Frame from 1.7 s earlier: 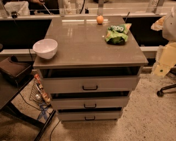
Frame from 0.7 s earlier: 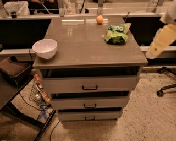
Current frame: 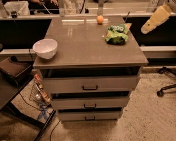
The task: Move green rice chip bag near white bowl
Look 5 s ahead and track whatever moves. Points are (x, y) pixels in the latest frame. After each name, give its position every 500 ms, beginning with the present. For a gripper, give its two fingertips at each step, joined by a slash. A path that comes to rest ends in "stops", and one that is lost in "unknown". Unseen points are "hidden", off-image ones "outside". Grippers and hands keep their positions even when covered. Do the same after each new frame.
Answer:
robot gripper: (143, 32)/(164, 15) (143, 29)/(163, 17) (135, 25)/(163, 17) (125, 23)/(159, 20) (119, 23)/(151, 29) (116, 24)/(147, 29) (109, 25)/(140, 30) (103, 27)/(132, 31) (100, 34)/(127, 34) (104, 35)/(124, 34) (108, 35)/(121, 34)

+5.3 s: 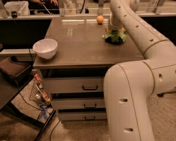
green rice chip bag: (116, 33) (116, 33) (116, 33) (121, 31) (135, 23) (138, 19) (136, 20) (132, 21) (121, 23) (105, 26) (91, 30)
robot gripper: (110, 35)/(119, 34) (110, 35)/(119, 34) (110, 35)/(119, 34) (115, 31)/(123, 30) (130, 22)/(137, 21) (133, 18)/(139, 17) (131, 19)/(137, 18) (127, 21)/(133, 19) (115, 22)/(121, 20) (100, 25)/(106, 23) (86, 30)/(91, 28)

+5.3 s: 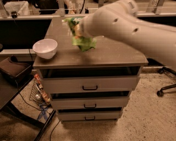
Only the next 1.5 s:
green rice chip bag: (81, 33) (78, 37) (77, 45) (76, 52)
robot gripper: (76, 34)/(81, 31) (73, 37)/(79, 35) (64, 39)/(81, 38) (56, 40)/(85, 39)

